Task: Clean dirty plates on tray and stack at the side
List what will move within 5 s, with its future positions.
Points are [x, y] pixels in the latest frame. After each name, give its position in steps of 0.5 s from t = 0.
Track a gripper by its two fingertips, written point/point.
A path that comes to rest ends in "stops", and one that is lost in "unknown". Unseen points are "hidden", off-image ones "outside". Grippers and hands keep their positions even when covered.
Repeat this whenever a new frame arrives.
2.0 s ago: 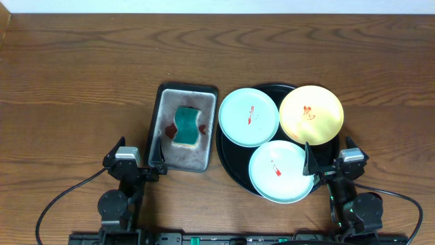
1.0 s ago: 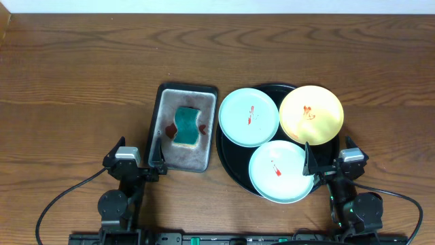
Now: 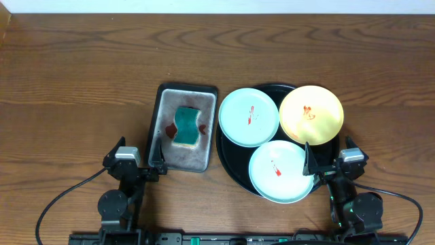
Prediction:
robot's left gripper: [126, 138]/[159, 139] [126, 145]/[159, 145] [127, 141]/[161, 139] [140, 118]/[171, 117] [171, 120]/[197, 122] [179, 129]/[195, 129] [179, 128]/[193, 128] [175, 126]/[196, 126] [183, 131]/[186, 131] [183, 128]/[185, 128] [185, 127]/[187, 127]
robot's right gripper: [307, 143]/[343, 137] [305, 147]/[340, 140] [297, 152]/[331, 147] [293, 152]/[325, 147] [293, 152]/[325, 147] [293, 152]/[325, 147] [293, 152]/[325, 147] [293, 152]/[325, 147] [293, 151]/[325, 147] [294, 153]/[326, 149] [299, 157]/[318, 156]

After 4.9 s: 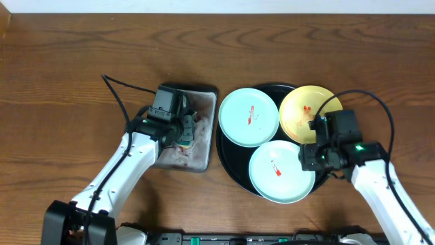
green and yellow sponge: [185, 129] [184, 122] [182, 118] [179, 115] [173, 112] [168, 108] [167, 107] [168, 108] [173, 114] [180, 122] [214, 136]
light blue plate with red drip: [281, 171] [281, 171] [282, 171] [282, 171] [282, 170] [280, 167] [279, 167] [279, 167] [276, 164] [273, 160] [268, 163]
light blue plate with red streak: [249, 117] [249, 117] [249, 117] [249, 117] [249, 116] [249, 113] [249, 112] [249, 112] [249, 107] [249, 101] [249, 100]
robot's left gripper: [184, 127]/[186, 127] [184, 121]/[186, 121] [183, 113]/[185, 113] [179, 115]/[181, 114] [168, 119]/[169, 117] [170, 106]/[172, 105] [167, 108]/[168, 106] [169, 109]/[170, 107] [169, 109]/[170, 107] [176, 121]/[178, 120] [215, 137]/[217, 137]
robot's right gripper: [299, 157]/[319, 156] [297, 154]/[313, 153] [301, 153]/[307, 153] [301, 153]/[306, 153] [302, 152]/[306, 152] [302, 152]/[306, 152] [302, 152]/[305, 152] [302, 152]/[305, 152] [303, 152]/[305, 152] [302, 157]/[302, 157] [297, 163]/[297, 163]

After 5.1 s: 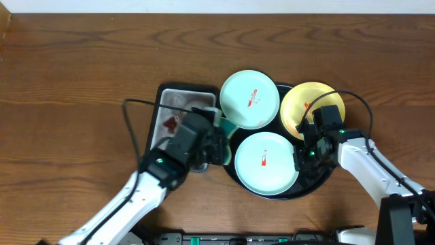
green and yellow sponge: [222, 140] [249, 149] [261, 154] [259, 145] [262, 150] [256, 143] [261, 141] [265, 149] [268, 150] [268, 148] [273, 148]
robot's left gripper: [224, 140]/[226, 141] [269, 149]/[270, 149] [264, 157]/[266, 157] [261, 145]/[263, 145] [268, 154]/[270, 154] [255, 148]/[257, 148] [267, 141]/[269, 141] [269, 160]/[271, 161] [266, 135]/[268, 136] [264, 141]/[266, 142] [277, 158]/[279, 158]

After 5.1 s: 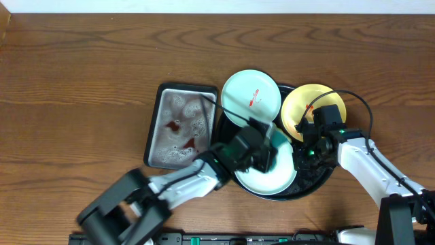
green and yellow sponge: [274, 148] [267, 136] [270, 144] [270, 145] [267, 144] [264, 144] [202, 130] [195, 136] stops
light blue plate with red drip: [265, 163] [265, 163] [265, 163] [265, 163] [265, 163] [265, 163] [265, 163] [265, 163] [264, 162] [264, 162] [273, 156]
robot's left gripper: [276, 151]/[277, 151] [267, 136]/[269, 136] [275, 159]/[277, 160] [265, 127]/[266, 128] [271, 144]/[273, 145] [267, 148]/[269, 149] [207, 131]/[209, 131] [188, 136]/[193, 135] [174, 134]/[200, 131] [170, 147]/[195, 142] [170, 147]/[195, 142]
robot's right gripper: [294, 162]/[294, 162] [294, 162]/[294, 162] [295, 163]/[295, 163] [294, 162]/[294, 162] [294, 162]/[294, 162] [295, 163]/[295, 163] [294, 162]/[294, 162] [294, 162]/[294, 162] [292, 162]/[296, 162] [291, 164]/[291, 164] [304, 151]/[304, 151]

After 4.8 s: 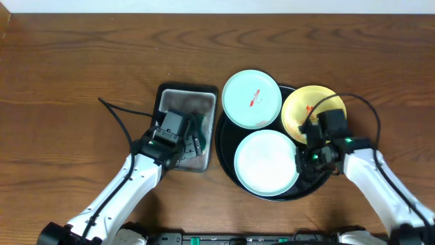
light blue plate with red drip: [266, 163] [285, 143] [271, 138] [275, 132] [278, 125] [282, 119] [355, 109] [387, 126] [382, 129] stops
robot's right gripper: [296, 164]/[296, 164] [317, 143]/[317, 143] [302, 131]/[302, 131] [290, 126]/[290, 126] [292, 123]/[292, 123] [315, 115]/[315, 115] [383, 126]/[383, 126] [408, 158]/[408, 158] [388, 118]/[398, 134] [334, 113]/[348, 118] [340, 120]/[340, 120]

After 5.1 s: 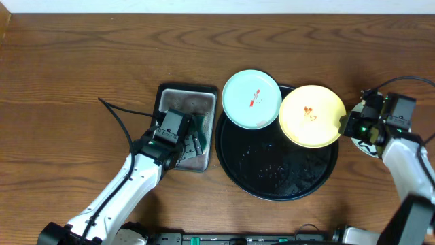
green and yellow sponge: [195, 133] [195, 134] [196, 135] [193, 136] [192, 136] [193, 137] [192, 137] [193, 135] [190, 125] [181, 117] [179, 118]
yellow plate: [312, 116] [284, 140] [281, 146] stops
robot's left gripper: [170, 148]/[195, 142] [174, 138]/[199, 133] [191, 135]/[195, 134] [180, 136]/[202, 135] [185, 137]/[194, 137] [182, 134]/[199, 133] [184, 136]/[197, 135] [191, 137]/[193, 136] [190, 125]/[191, 125] [178, 116]/[179, 115] [176, 117]/[176, 117]
robot's right gripper: [341, 119]/[341, 119] [313, 137]/[313, 137] [308, 143]/[308, 143] stops

